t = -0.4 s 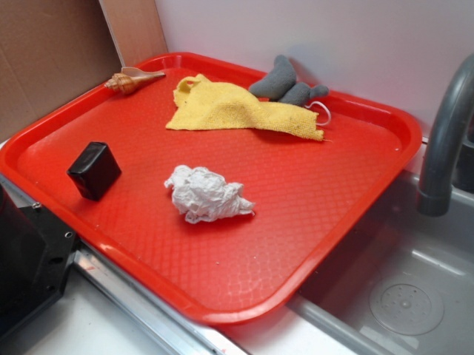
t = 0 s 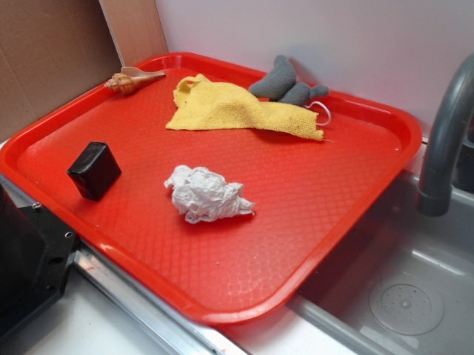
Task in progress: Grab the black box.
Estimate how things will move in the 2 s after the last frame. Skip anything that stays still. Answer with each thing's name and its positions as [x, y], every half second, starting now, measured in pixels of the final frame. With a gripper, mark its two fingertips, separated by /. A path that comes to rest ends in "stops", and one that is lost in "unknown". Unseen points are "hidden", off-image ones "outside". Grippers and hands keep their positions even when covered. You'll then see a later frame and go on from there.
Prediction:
black box: [94, 171] [94, 171] [94, 171] [96, 173] [95, 102]
robot's right gripper: outside [36, 68]/[83, 82] [66, 149]/[107, 170] [95, 177]/[124, 194] [92, 132]/[115, 145]

